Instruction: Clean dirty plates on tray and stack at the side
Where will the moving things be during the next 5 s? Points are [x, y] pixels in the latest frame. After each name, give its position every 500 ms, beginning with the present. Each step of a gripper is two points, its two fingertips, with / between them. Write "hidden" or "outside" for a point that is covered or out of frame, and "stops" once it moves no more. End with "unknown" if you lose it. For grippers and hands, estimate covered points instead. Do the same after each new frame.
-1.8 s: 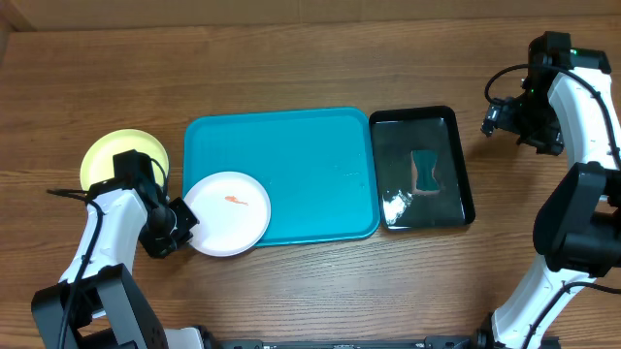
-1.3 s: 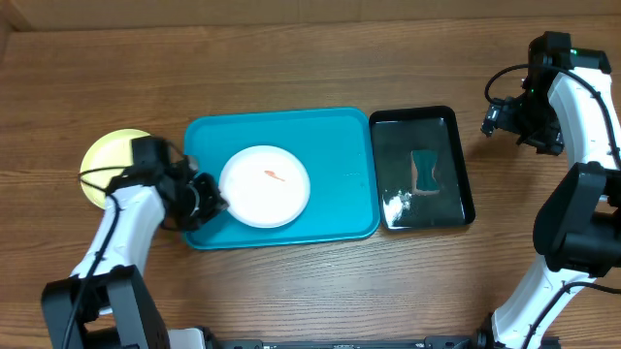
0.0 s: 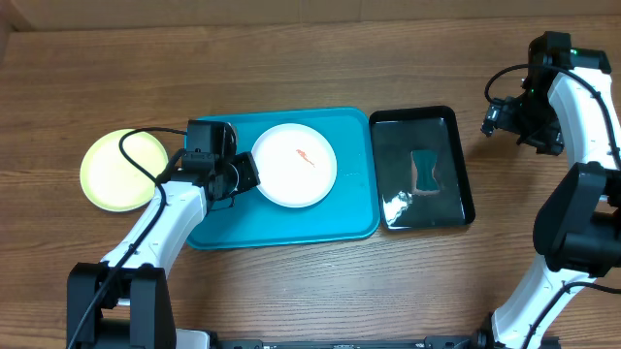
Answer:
white plate: [294, 165] [298, 169] [299, 173] [299, 174] [300, 174] stops
robot's left gripper: [251, 173]/[251, 173] [255, 176]/[255, 176] [255, 179]/[255, 179] [255, 179]/[255, 179] [256, 176]/[256, 176] [256, 176]/[256, 176] [256, 175]/[257, 175] [256, 175]/[258, 175] [256, 179]/[261, 178] [259, 179]/[269, 178] [258, 180]/[262, 179]
robot's right gripper: [489, 137]/[537, 151] [489, 137]/[537, 151] [489, 137]/[537, 151] [489, 137]/[537, 151] [480, 126]/[525, 143] [447, 150]/[472, 159] [418, 171]/[447, 170] [416, 174]/[438, 174] [416, 174]/[436, 174] stops

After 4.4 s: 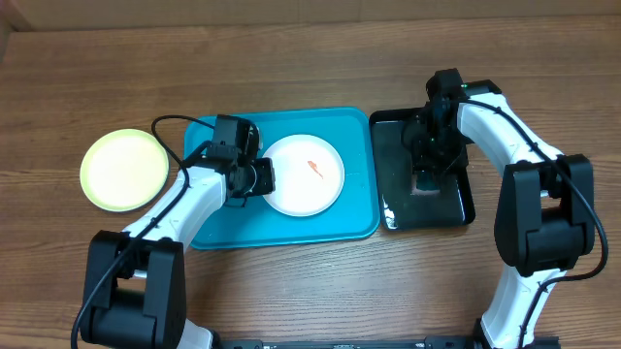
robot's right gripper: [415, 174]/[434, 174] [414, 172]/[433, 172] [414, 172]/[433, 172] [414, 173]/[433, 173] [414, 173]/[433, 173] [415, 174]/[433, 174] [420, 175]/[429, 175] [417, 176]/[430, 177] [425, 176]/[426, 177] [427, 174]/[427, 174] [429, 170]/[429, 170]

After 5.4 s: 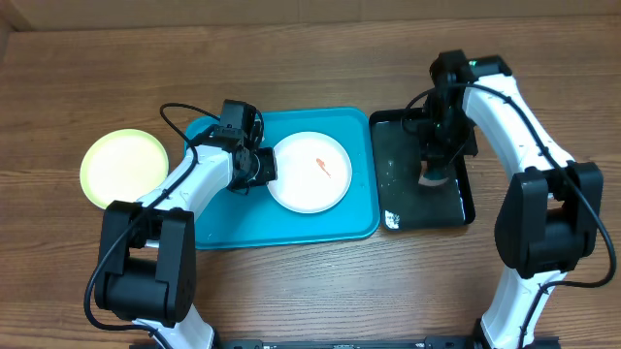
green sponge: [434, 164] [398, 128] [318, 157] [331, 158] [330, 161] [329, 164] [311, 179] [368, 148] [417, 152] [428, 164] [429, 167]
robot's right gripper: [432, 166]/[432, 166] [392, 132]/[392, 132] [321, 165]/[321, 165] [333, 161]/[333, 161] [337, 163]/[337, 163] [331, 171]/[331, 171] [301, 187]/[301, 187] [359, 148]/[359, 148] [418, 158]/[418, 158] [418, 166]/[441, 165] [455, 134]/[495, 142]

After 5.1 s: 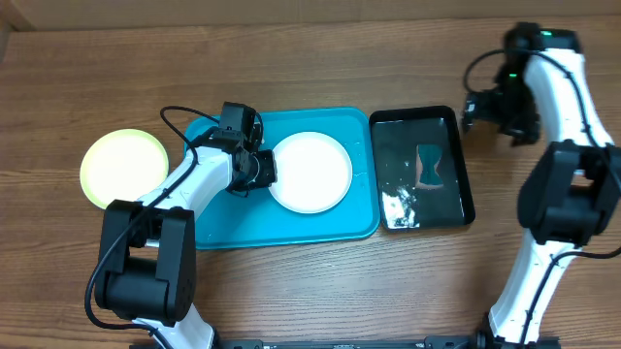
white plate: [310, 173] [310, 175] [331, 160] [366, 135] [411, 121] [443, 113] [438, 120] [414, 138] [344, 112] [184, 116] [101, 166]
robot's left gripper: [263, 178]/[270, 177] [268, 179]/[269, 179] [268, 155]/[268, 155] [309, 119]/[309, 119] [367, 120]/[367, 120] [421, 107]/[421, 107] [414, 104]/[414, 104] [375, 127]/[375, 127] [300, 110]/[300, 110] [141, 152]/[141, 152] [72, 202]/[72, 202]
robot's right gripper: [467, 133]/[512, 146] [489, 118]/[533, 135] [491, 104]/[534, 120] stops

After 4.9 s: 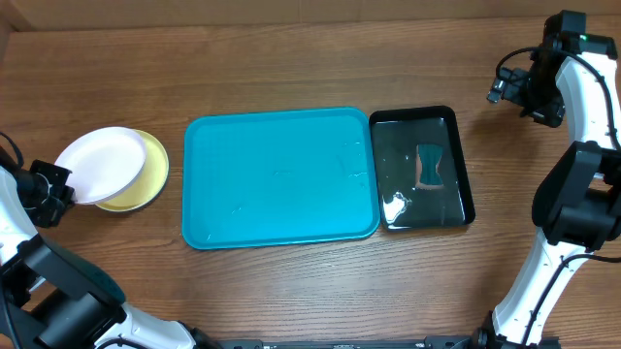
white plate: [100, 166] [105, 168] [110, 170] [120, 174] [124, 170] stops
robot's left gripper: [74, 202]/[74, 202] [74, 198]/[74, 198] [74, 197]/[74, 197] [78, 215]/[101, 175] [124, 174]/[151, 141] [157, 161]/[189, 134] stops
robot's right gripper: [491, 103]/[534, 120] [491, 103]/[534, 120] [491, 103]/[534, 120] [491, 103]/[534, 120] [491, 103]/[534, 120] [491, 103]/[534, 120] [491, 103]/[534, 120] [481, 97]/[525, 111] [475, 41]/[536, 49] [545, 76]/outside [534, 177]/[611, 167]

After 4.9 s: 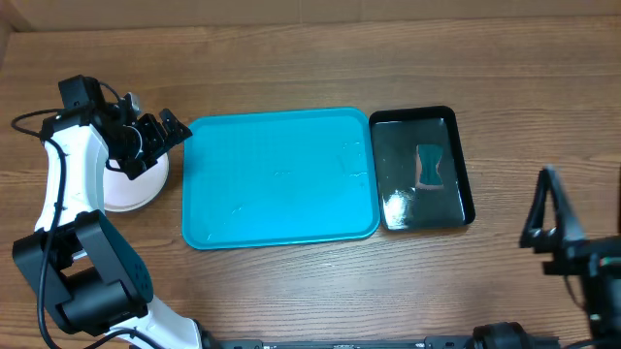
robot's left gripper: [158, 160]/[189, 133] [158, 160]/[189, 133] [158, 160]/[189, 133] [158, 160]/[189, 133] [158, 160]/[189, 133] [158, 160]/[189, 133] [158, 160]/[189, 133] [156, 160]/[190, 134] [170, 121]/[222, 111] [166, 166]/[224, 163] [154, 186]/[213, 190]
robot's right gripper: [541, 169]/[619, 161] [505, 187]/[573, 175] [470, 190]/[528, 179] [451, 194]/[503, 186] [442, 203]/[496, 191] stops

